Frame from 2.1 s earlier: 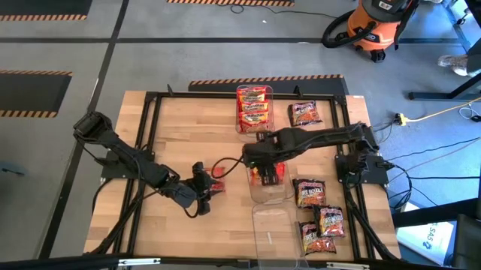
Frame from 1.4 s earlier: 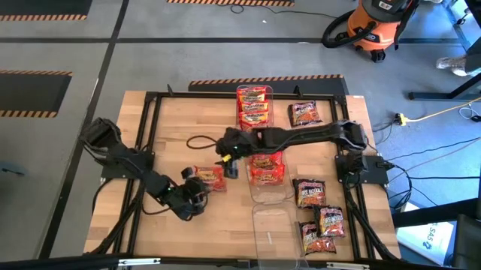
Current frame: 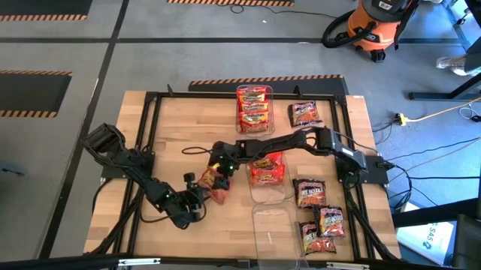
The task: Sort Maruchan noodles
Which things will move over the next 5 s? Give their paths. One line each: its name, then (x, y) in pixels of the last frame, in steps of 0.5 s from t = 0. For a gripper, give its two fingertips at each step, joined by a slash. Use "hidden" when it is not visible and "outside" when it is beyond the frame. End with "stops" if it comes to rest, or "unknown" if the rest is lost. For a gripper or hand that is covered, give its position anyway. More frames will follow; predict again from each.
red Maruchan noodle packet: (213, 185) (213, 185) (213, 185) (219, 188) (236, 190) (256, 184) (268, 183) (269, 187) stops
robot's left gripper: (208, 189)/(209, 196) (209, 187)/(210, 194) (207, 193)/(207, 201) (199, 204)/(198, 212) (201, 202)/(201, 209) (204, 196)/(205, 203) (208, 188)/(209, 195) (208, 187)/(210, 194) (209, 186)/(210, 193) (214, 185)/(215, 193) (223, 193)/(224, 200)
robot's right gripper: (212, 189)/(214, 178) (212, 192)/(215, 183) (211, 190)/(211, 186) (218, 193)/(217, 188) (240, 198)/(238, 192) (266, 186)/(265, 180) (272, 186)/(271, 180) (271, 188)/(270, 182) (272, 190)/(270, 177) (297, 199)/(296, 184) (324, 211)/(326, 199)

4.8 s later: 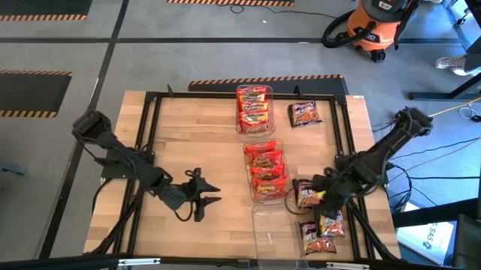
black Fire Noodle packet: (329, 221) (329, 221) (329, 221) (332, 221) (331, 216) (315, 205) (291, 188) (263, 176) (243, 179) (230, 189) (218, 197)
robot's left gripper: (221, 191)/(222, 198) (225, 191)/(226, 198) (225, 189)/(227, 196) (226, 188)/(227, 195) (226, 188)/(227, 195) (227, 186)/(229, 192) (233, 178)/(235, 188) (240, 183)/(241, 196) (226, 189)/(229, 202) (204, 192)/(210, 204) (207, 188)/(212, 200)
robot's right gripper: (315, 206)/(316, 194) (324, 214)/(328, 204) (315, 215)/(321, 208) (318, 216)/(320, 213) (321, 210)/(321, 210) (315, 199)/(315, 199) (295, 189)/(295, 189) (260, 176)/(260, 176) (238, 176)/(238, 176) (227, 187)/(227, 187) (217, 193)/(217, 184)

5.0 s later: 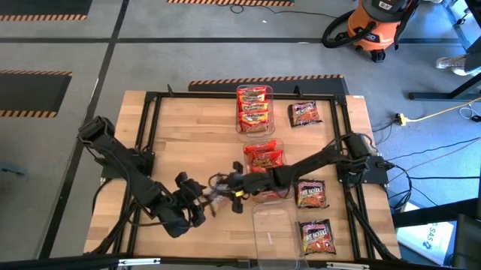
black Fire Noodle packet: (218, 197) (212, 193) (207, 197) (202, 194) (201, 193) (201, 192) (203, 191) (206, 192) (208, 192) (221, 189) (239, 192)
robot's left gripper: (207, 188)/(212, 200) (211, 199)/(216, 211) (203, 205)/(206, 218) (185, 191)/(189, 202) (198, 198)/(203, 210) (200, 200)/(205, 212) (202, 199)/(206, 211) (204, 197)/(209, 208) (206, 198)/(210, 210) (202, 208)/(205, 221) (203, 208)/(205, 222)
robot's right gripper: (217, 193)/(217, 184) (218, 179)/(219, 166) (211, 186)/(211, 174) (223, 207)/(221, 195) (204, 174)/(207, 164) (205, 183)/(208, 175) (204, 187)/(207, 180) (206, 198)/(209, 192) (207, 198)/(208, 195) (216, 191)/(216, 188) (245, 204)/(243, 200)

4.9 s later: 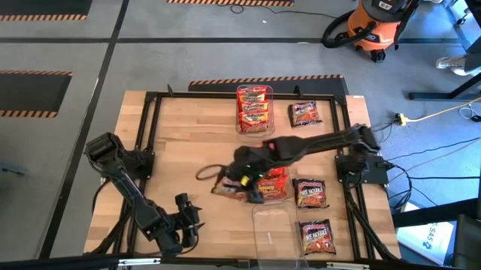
black Fire Noodle packet: (231, 186) (262, 207) (268, 209) (271, 210) stops
robot's left gripper: (202, 209)/(205, 222) (205, 207)/(208, 220) (208, 202)/(212, 214) (209, 199)/(213, 212) (209, 199)/(213, 212) (209, 199)/(213, 212) (209, 199)/(213, 212) (209, 199)/(213, 212) (210, 201)/(215, 213) (217, 203)/(221, 215) (221, 211)/(225, 224)
robot's right gripper: (235, 193)/(234, 189) (267, 217)/(266, 213) (280, 220)/(278, 216) (277, 217)/(275, 212) (275, 215)/(274, 211) (276, 217)/(272, 207) (276, 215)/(273, 205) (285, 215)/(281, 204) (307, 211)/(305, 200) (318, 221)/(317, 212) (318, 224)/(316, 213)

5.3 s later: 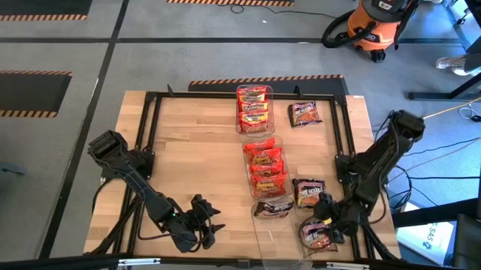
robot's right gripper: (316, 233)/(313, 217) (313, 239)/(309, 225) (313, 238)/(311, 229) (313, 234)/(313, 234) (317, 232)/(317, 232) (323, 234)/(323, 234) (325, 228)/(325, 223) (325, 228)/(324, 211) (322, 237)/(321, 223) (318, 241)/(317, 229) (316, 247)/(314, 236)

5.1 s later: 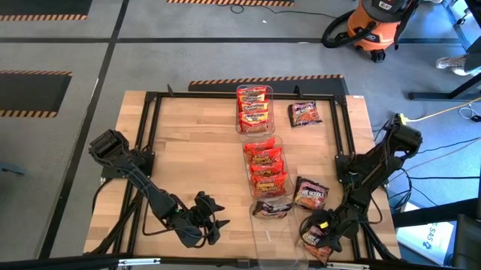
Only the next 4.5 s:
black Fire Noodle packet: (319, 242) (320, 245) (323, 239) (277, 218) (271, 220) (272, 218) stops
robot's left gripper: (225, 209)/(230, 221) (225, 209)/(230, 221) (226, 208)/(230, 220) (228, 204)/(232, 217) (229, 201)/(233, 213) (229, 200)/(234, 213) (229, 200)/(234, 213) (230, 200)/(234, 213) (233, 200)/(237, 212) (240, 197)/(244, 209)
robot's right gripper: (316, 247)/(314, 238) (320, 247)/(319, 244) (325, 242)/(325, 238) (283, 224)/(282, 220) (275, 225)/(273, 221) (275, 224)/(273, 219) (278, 230)/(275, 217) (290, 232)/(286, 217) (311, 198)/(312, 185) (314, 183)/(319, 175)

